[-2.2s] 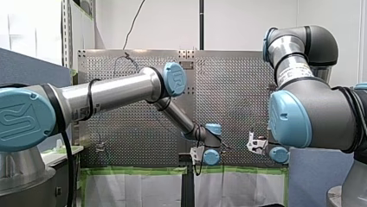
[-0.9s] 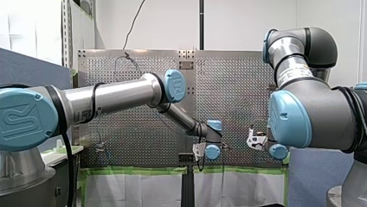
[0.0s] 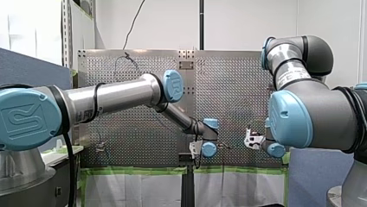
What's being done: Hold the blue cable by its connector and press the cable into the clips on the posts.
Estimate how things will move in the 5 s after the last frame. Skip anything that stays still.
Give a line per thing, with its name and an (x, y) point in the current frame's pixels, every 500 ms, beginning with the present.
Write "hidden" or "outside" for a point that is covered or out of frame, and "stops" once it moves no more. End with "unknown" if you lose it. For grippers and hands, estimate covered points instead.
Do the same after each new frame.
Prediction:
robot's left gripper: (212, 142) (213, 141) (212, 146) (215, 154) (223, 150) (229, 149) (229, 149) (229, 149) (228, 138) (223, 125) (219, 115)

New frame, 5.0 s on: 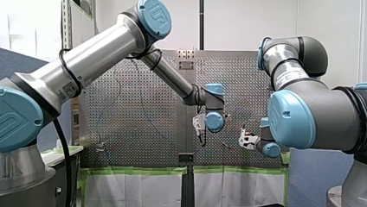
robot's left gripper: (219, 115) (216, 105) (212, 93) (206, 87) (198, 82) (190, 94) (183, 112) (175, 122) stops

